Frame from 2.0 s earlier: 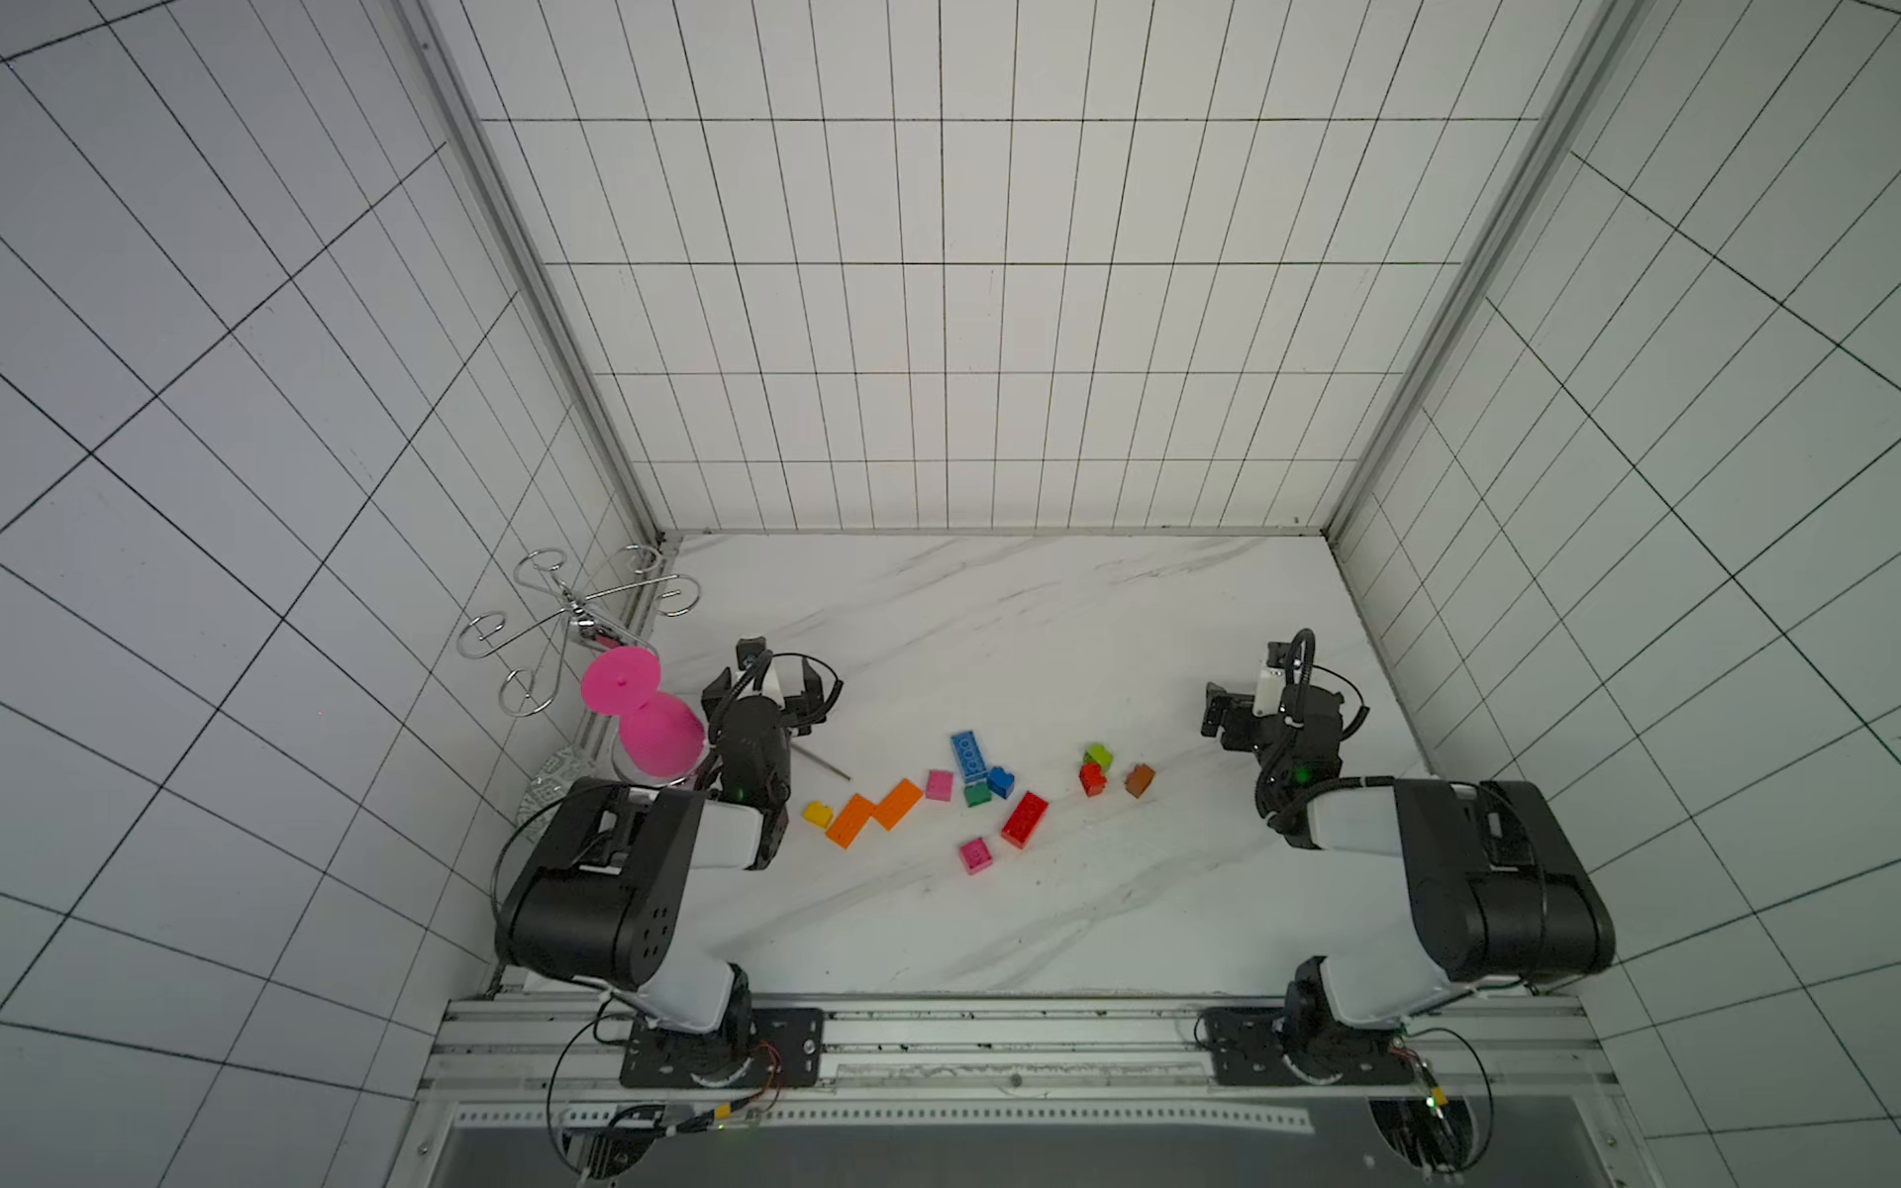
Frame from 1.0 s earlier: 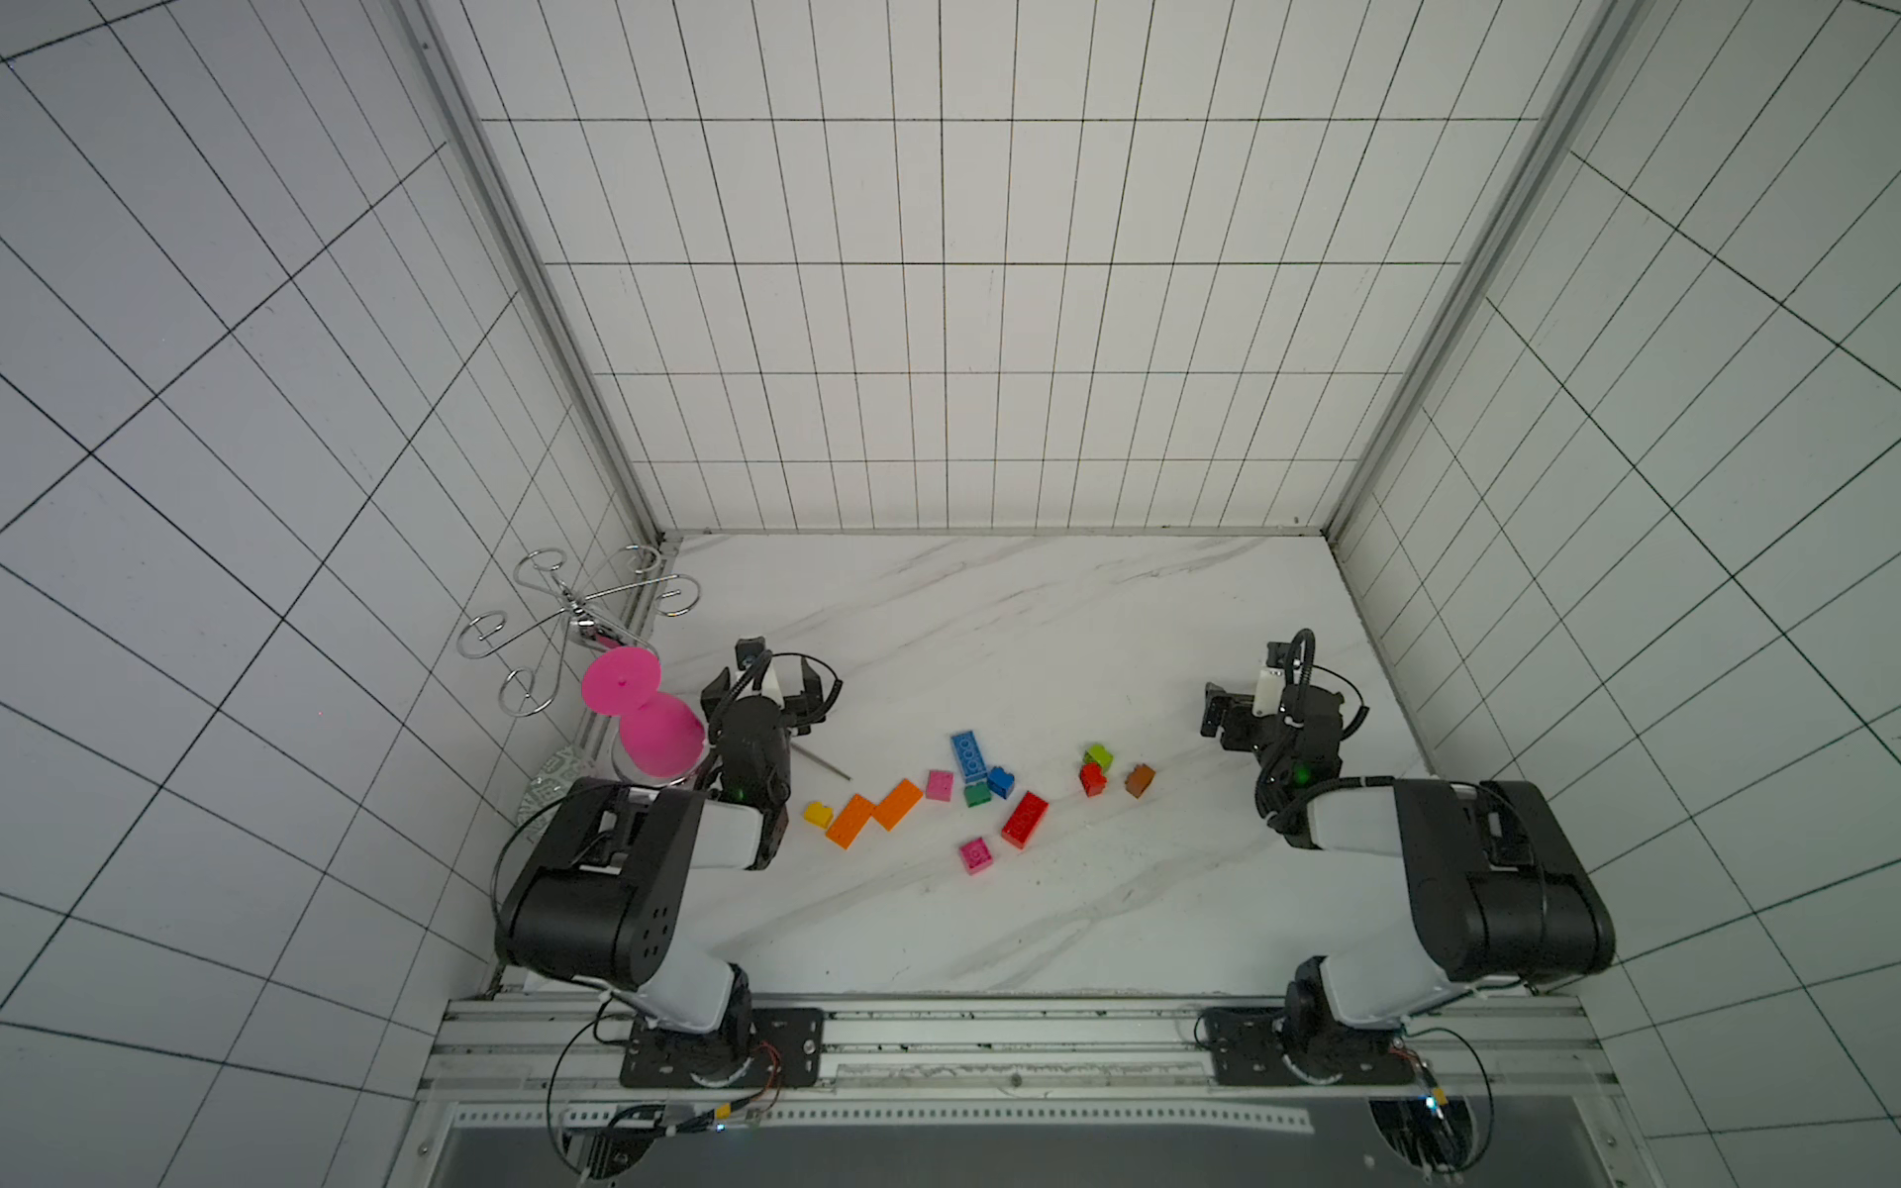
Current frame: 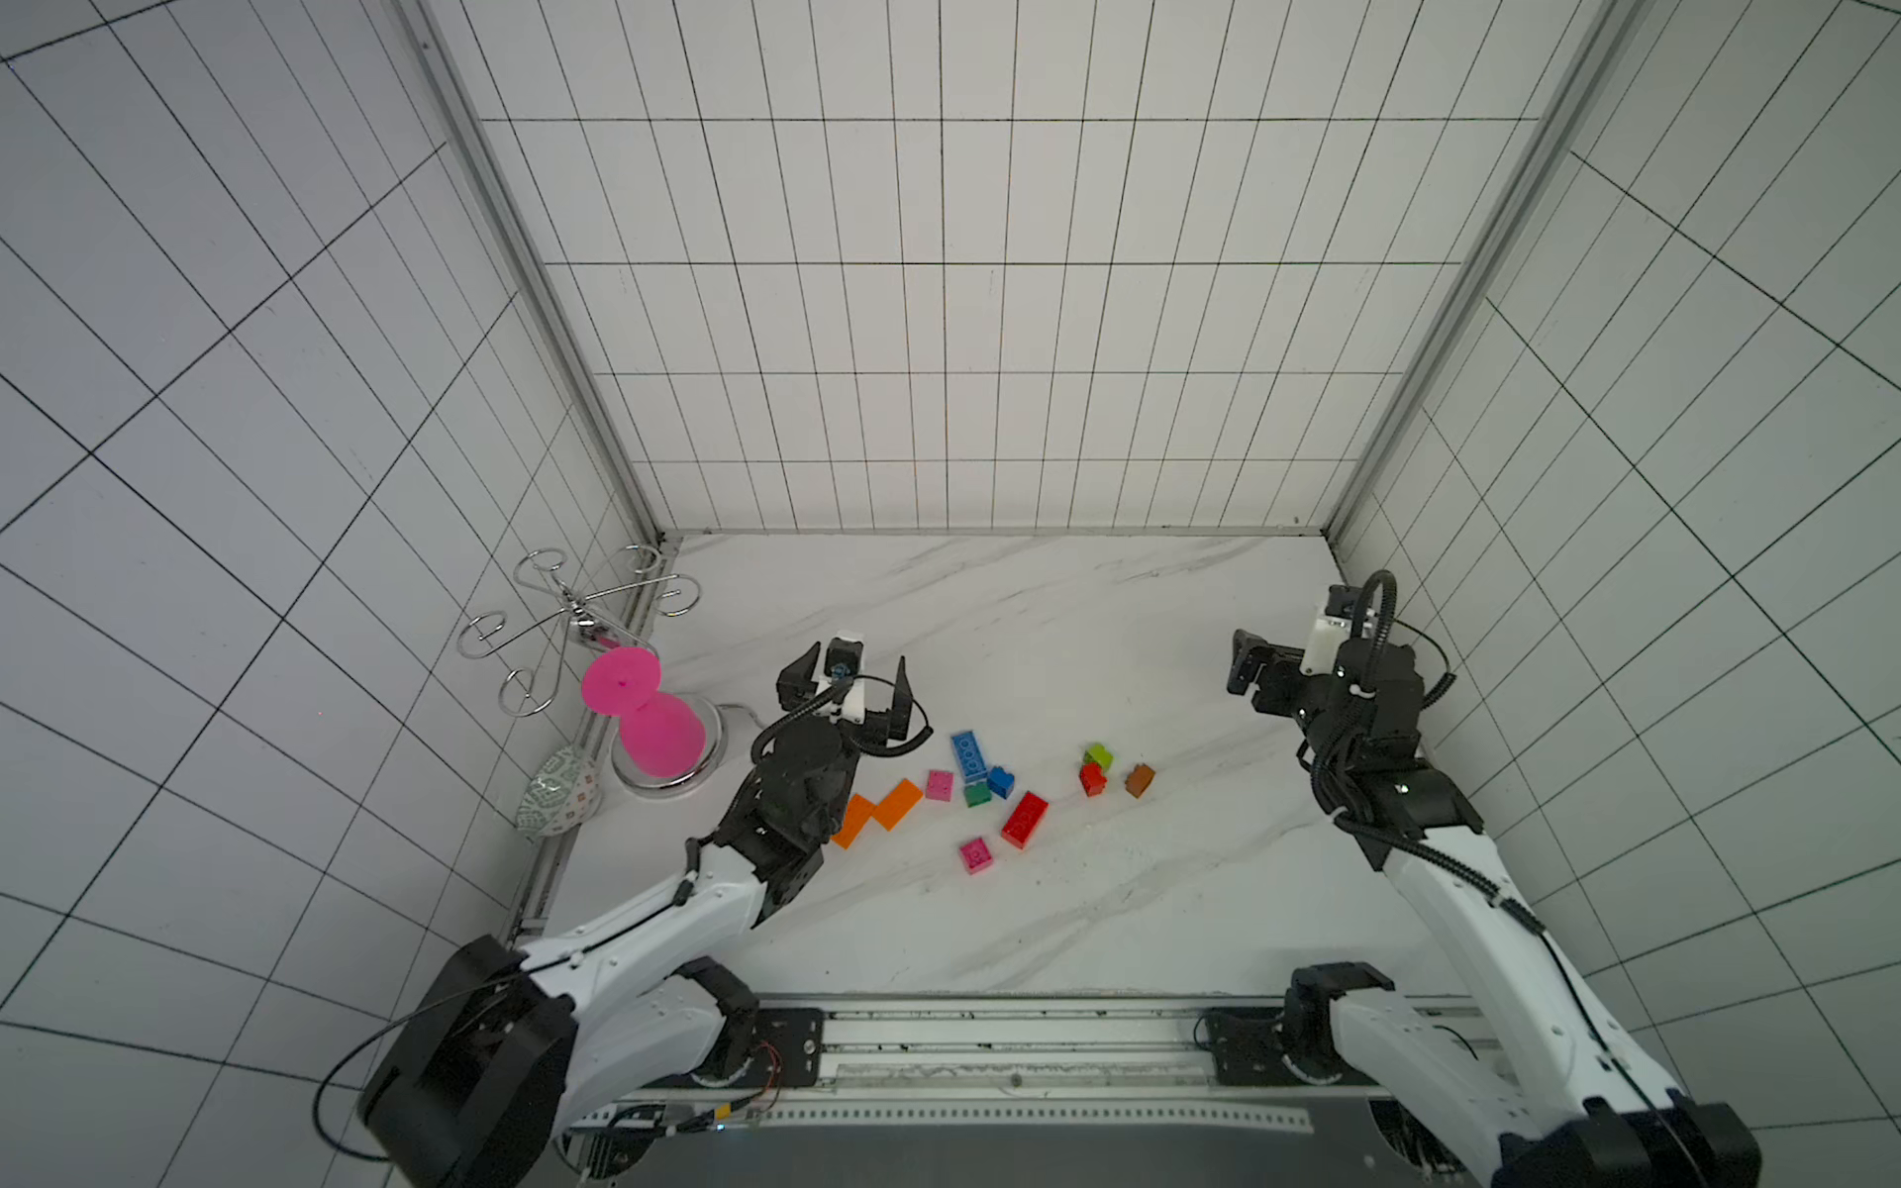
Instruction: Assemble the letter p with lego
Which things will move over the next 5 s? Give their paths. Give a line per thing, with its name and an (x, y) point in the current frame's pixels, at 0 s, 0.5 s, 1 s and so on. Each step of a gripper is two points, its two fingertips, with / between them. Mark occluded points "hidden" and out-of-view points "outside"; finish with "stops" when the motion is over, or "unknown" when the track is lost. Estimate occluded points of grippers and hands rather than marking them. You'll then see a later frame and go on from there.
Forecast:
robot's left gripper: (817, 645)/(897, 661) (856, 671)/(929, 687) (816, 721)/(881, 713) (767, 729)/(822, 697) (751, 747)/(798, 707) (752, 746)/(799, 706) (762, 749)/(808, 711) stops
robot's right gripper: (1237, 634)/(1318, 647) (1171, 693)/(1231, 711) (1065, 777)/(1119, 766) (936, 798)/(981, 768) (862, 829)/(909, 785) (876, 821)/(923, 775) (912, 811)/(963, 764) (987, 779)/(1036, 750) (925, 799)/(974, 759) (891, 814)/(943, 771) (895, 804)/(937, 768)

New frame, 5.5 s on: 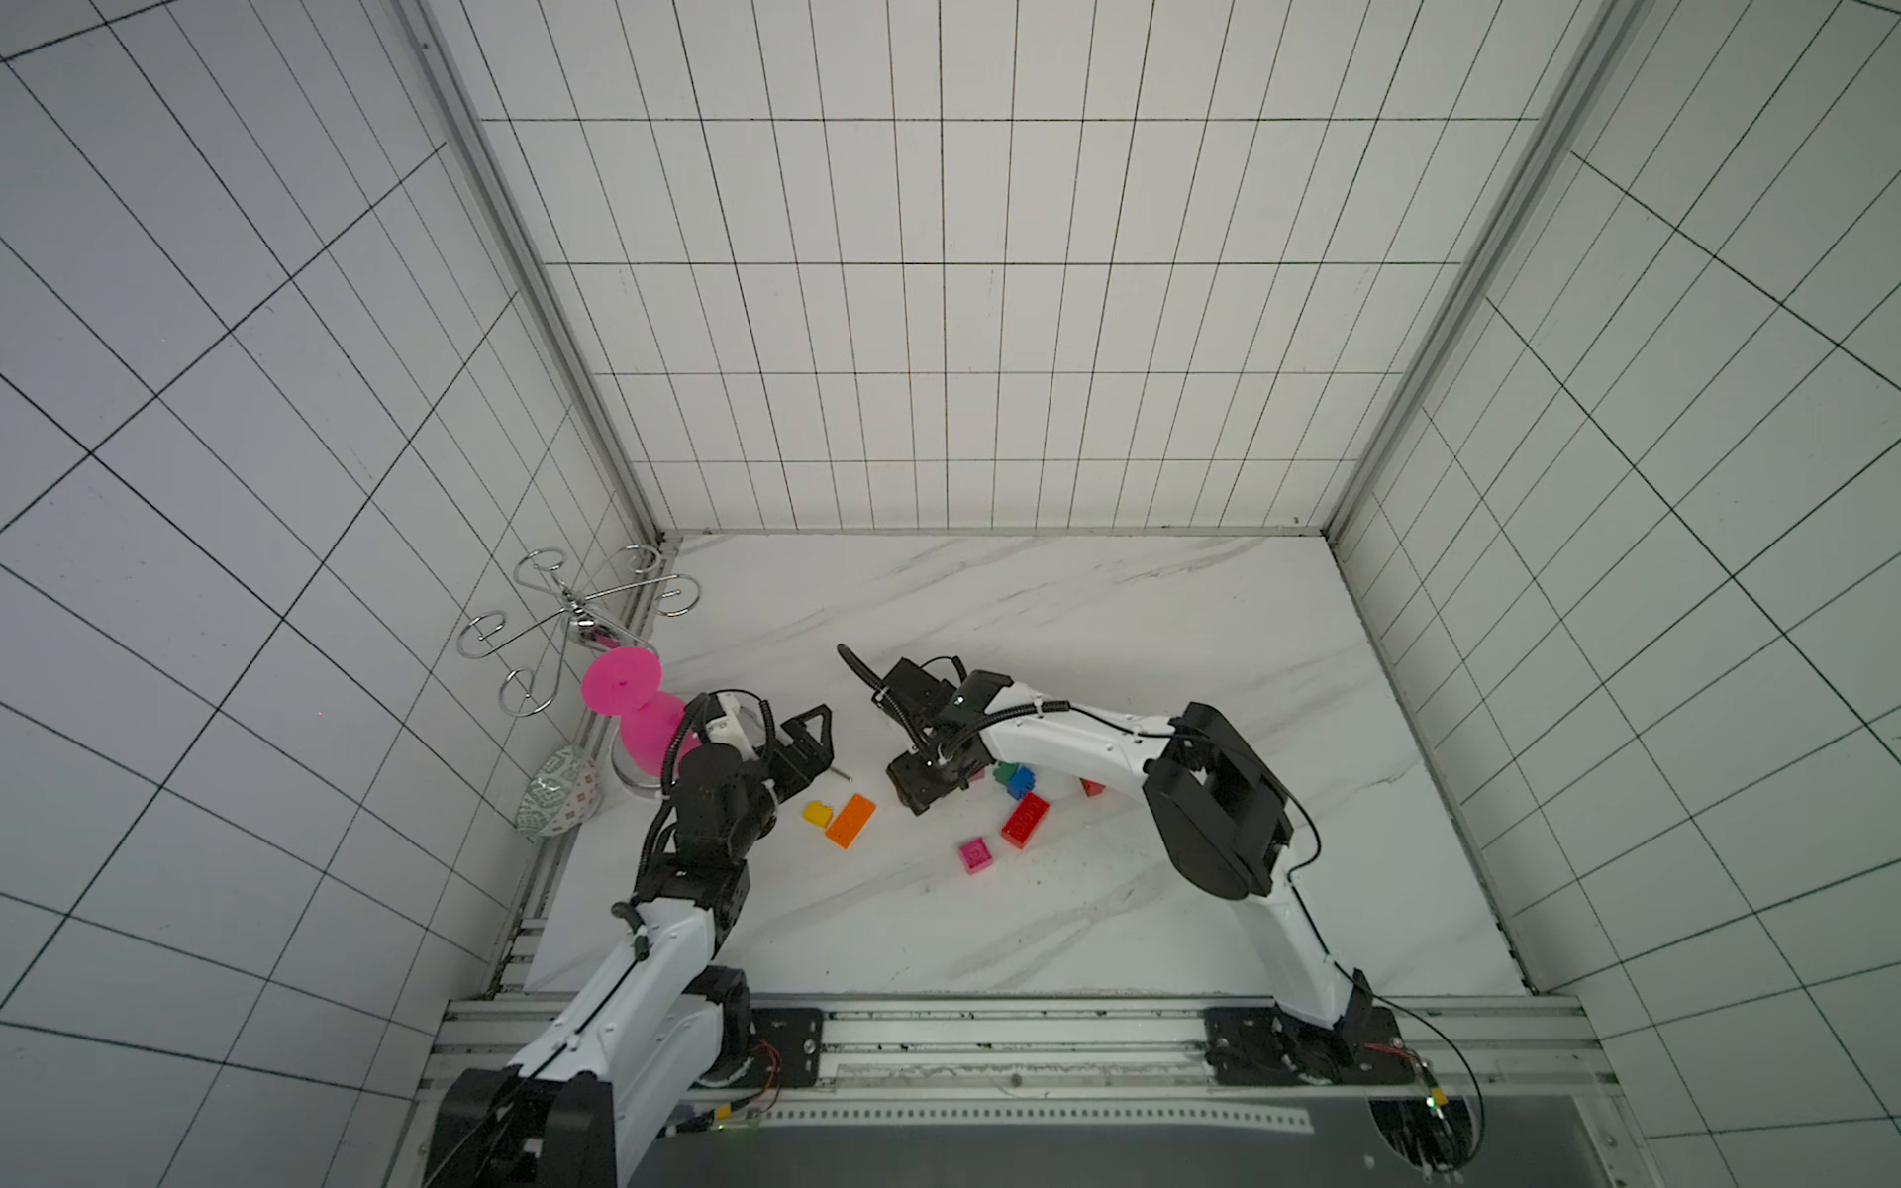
long orange lego brick: hidden (961, 725) (991, 725) (974, 764) (956, 768) (951, 733) (936, 738) (919, 754) stops
robot's left gripper: (780, 743)/(827, 711) (861, 715)/(911, 724) (929, 724)/(979, 778) (948, 734)/(999, 794) (967, 749)/(987, 774) (961, 731)/(978, 745) (959, 700)/(980, 706) (907, 745)/(930, 750) (904, 745)/(950, 754) (869, 718)/(932, 720) (822, 752)/(885, 741)
robot's right gripper: (905, 795)/(942, 769) (972, 705)/(1007, 704) (992, 701)/(1009, 725) (960, 753)/(975, 779) (953, 764)/(967, 790) (976, 733)/(1004, 764) (1057, 749)/(1108, 759) (1071, 766)/(1127, 772) (1069, 770)/(1125, 774) (1008, 794)/(1059, 782) (961, 777)/(1001, 759)

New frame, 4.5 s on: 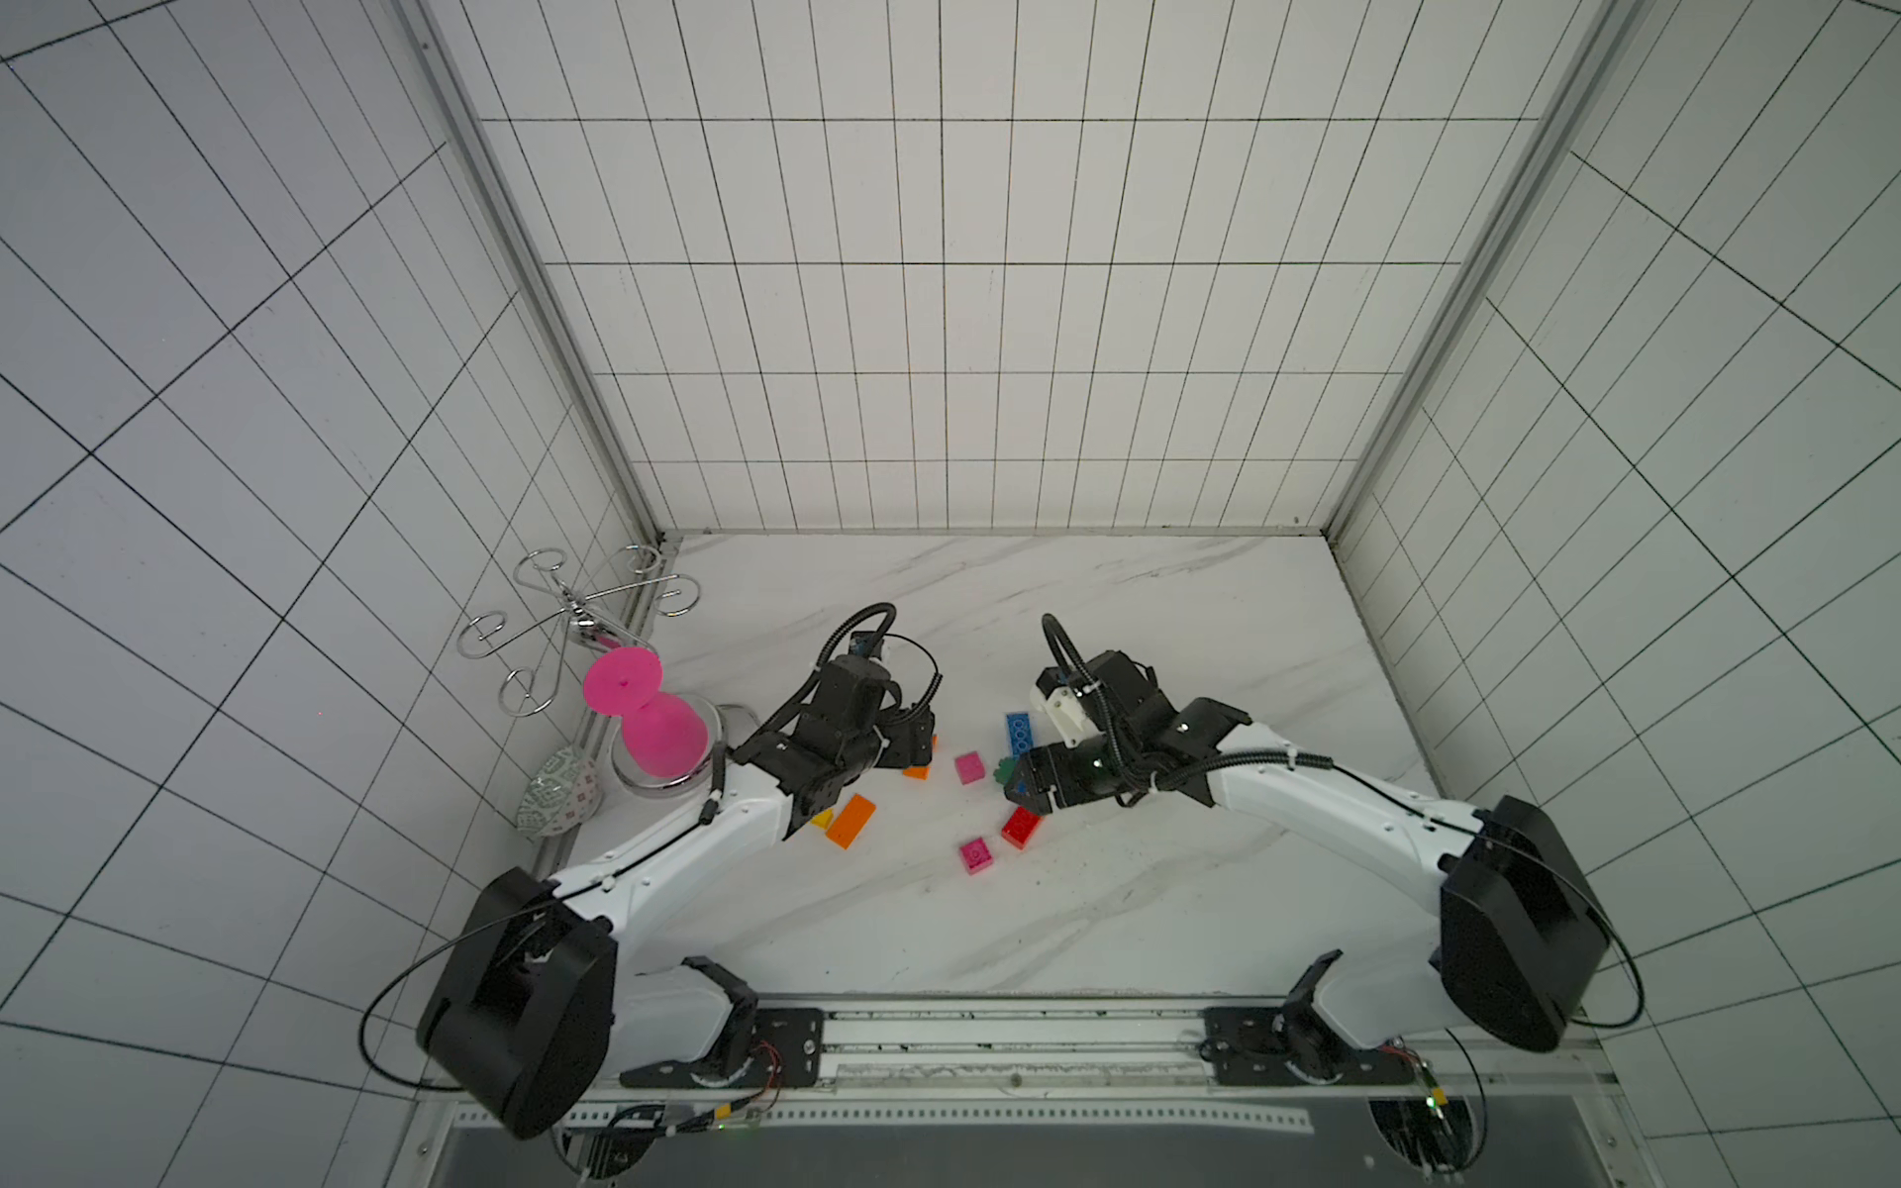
small pink lego brick: (968, 766) hidden hidden hidden hidden (1000, 793) (992, 793) (986, 796) (974, 761) hidden hidden
robot's left gripper: (869, 718)/(932, 720) (822, 752)/(885, 741) (816, 726)/(878, 716) (826, 721)/(886, 719) (898, 736)/(949, 784) (968, 772)/(1004, 837) (983, 780)/(1002, 815) (981, 781)/(999, 809) (980, 767)/(993, 782) (969, 687)/(989, 692) (906, 736)/(924, 741)
robot's right gripper: (1008, 794)/(1058, 782) (961, 777)/(1001, 759) (954, 781)/(990, 762) (953, 763)/(974, 754) (994, 743)/(1011, 747) (984, 772)/(994, 787) (975, 773)/(984, 789) (969, 780)/(978, 796) (977, 758)/(995, 788) (1072, 722)/(1118, 744) (1135, 718)/(1201, 731)

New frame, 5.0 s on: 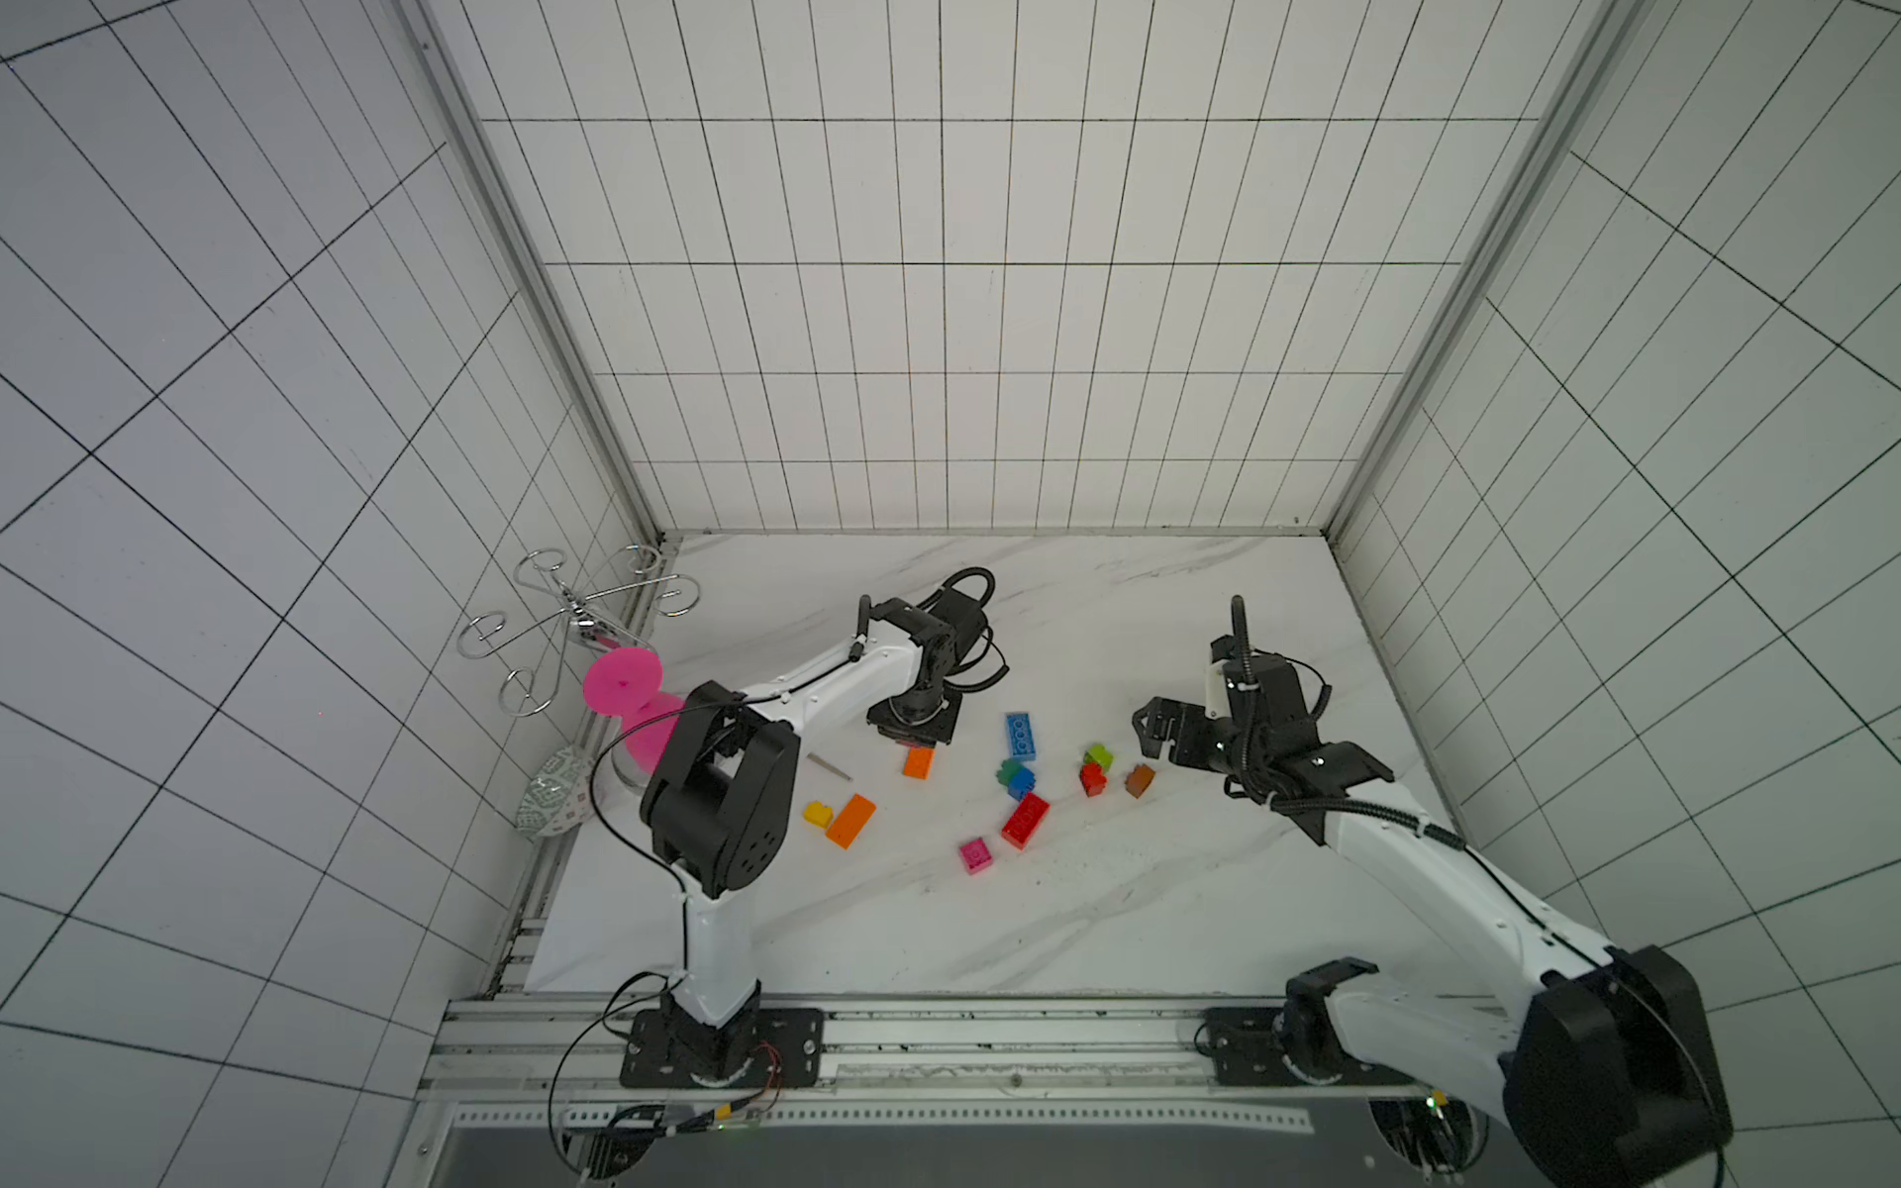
robot's left gripper: (906, 736)/(924, 741) (917, 733)/(934, 737) (917, 738)/(935, 742) (919, 744)/(936, 748) (920, 745)/(937, 748) (921, 747)/(938, 750) (929, 748)/(946, 750) (934, 740)/(965, 744) (912, 728)/(968, 730) (904, 782)/(962, 774) (965, 781)/(1018, 783)
robot's right gripper: (1135, 718)/(1201, 731) (1138, 719)/(1205, 730) (1137, 726)/(1204, 738) (1135, 728)/(1202, 740) (1133, 729)/(1200, 741) (1133, 730)/(1200, 741) (1131, 733)/(1197, 744) (1127, 736)/(1193, 747) (1118, 744)/(1183, 752) stops

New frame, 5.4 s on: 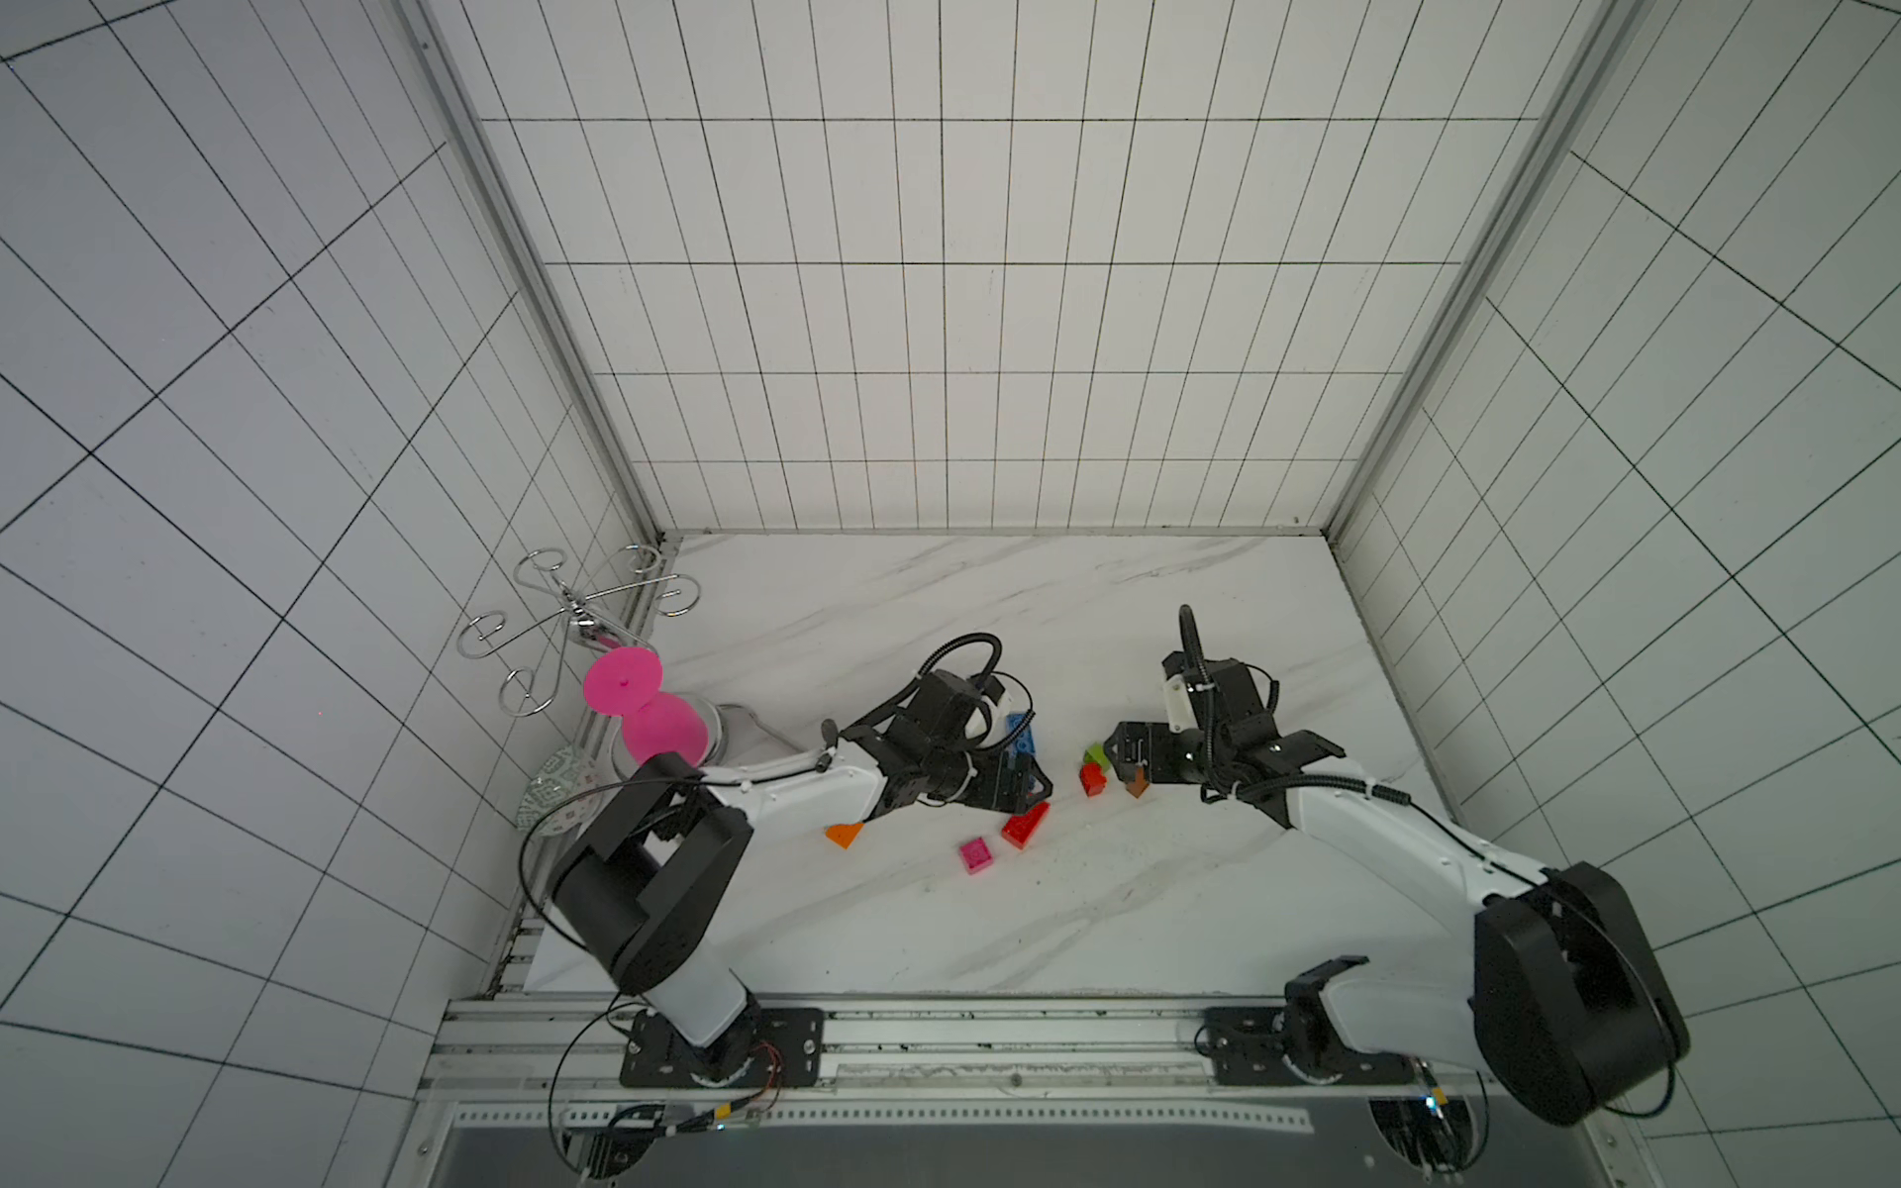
robot's left gripper: (995, 783)/(1050, 791) (833, 784)/(902, 773) (768, 822)/(830, 788) (791, 819)/(850, 798) (845, 824)/(904, 809) (816, 819)/(876, 795) (822, 812)/(867, 779) (826, 823)/(861, 791) (830, 818)/(856, 793) (836, 814)/(852, 798) (846, 789)/(860, 773)
robot's right gripper: (1104, 749)/(1169, 750) (1066, 779)/(1125, 763) (1064, 787)/(1115, 769) (1064, 789)/(1113, 772) (1062, 789)/(1110, 771) (1060, 789)/(1108, 770) (1054, 793)/(1102, 773) (1048, 800)/(1095, 776) (1046, 805)/(1092, 778) (1042, 807)/(1094, 776) (1033, 777)/(1095, 744)

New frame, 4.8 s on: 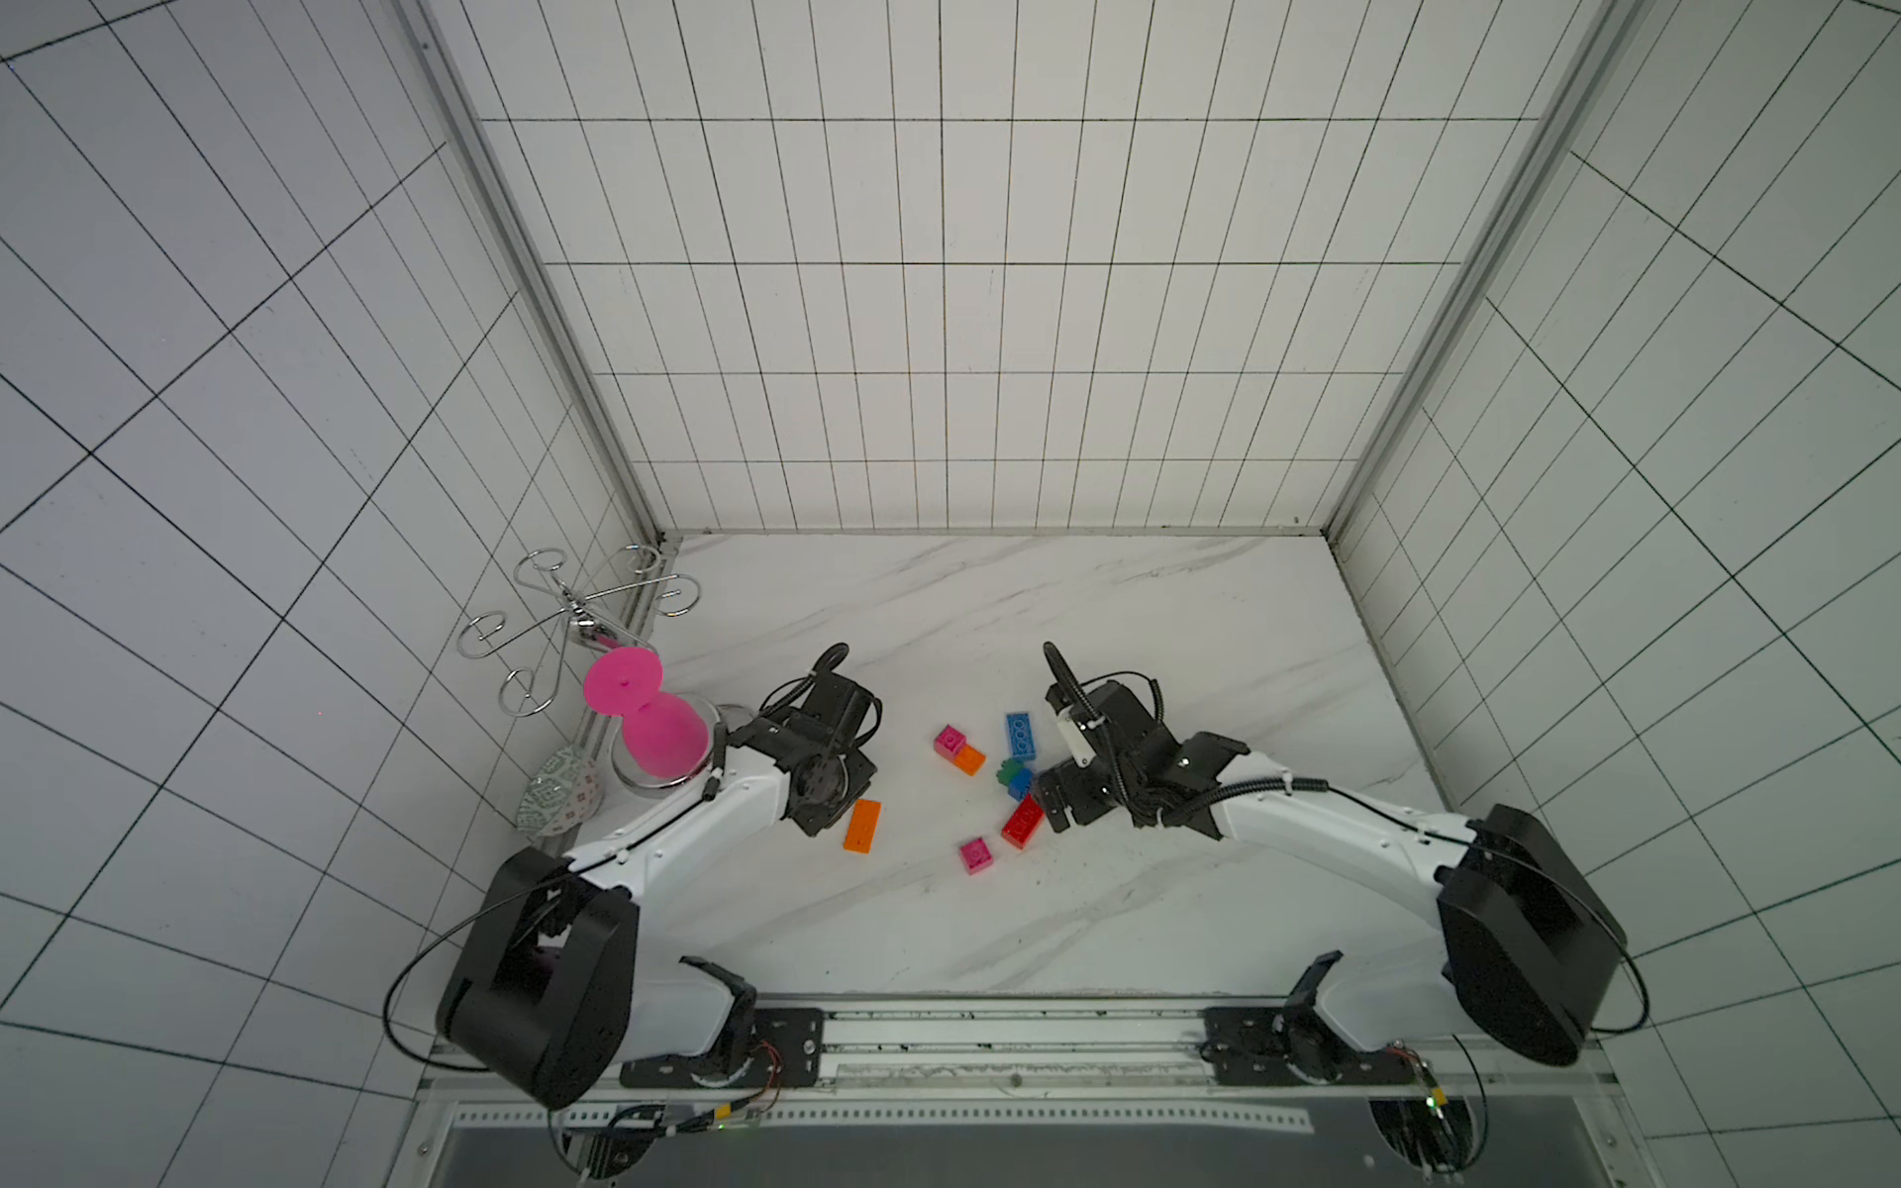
small yellow lego brick: hidden (912, 787) (1003, 802) (1013, 793) (1013, 792) hidden hidden (1069, 777) (1092, 798) (1072, 803) (1054, 802)
robot's left gripper: (837, 801)/(852, 786) (908, 789)/(920, 772) (1006, 805)/(1016, 788) (1015, 797)/(1024, 779) (1012, 794)/(1021, 776) (1009, 786)/(1017, 767) (951, 750)/(985, 690) (976, 677)/(1021, 649) (962, 713)/(1006, 687) (946, 755)/(990, 725) (924, 780)/(963, 747)
robot's right gripper: (1034, 795)/(1094, 761) (1043, 756)/(1105, 737) (1017, 798)/(1046, 785) (1010, 801)/(1032, 791) (1005, 794)/(1021, 789) (1006, 780)/(1013, 779) (1022, 770)/(1031, 769) (1082, 789)/(1091, 789) (1092, 810)/(1101, 810) (1075, 815)/(1084, 814) (1031, 801)/(1041, 800)

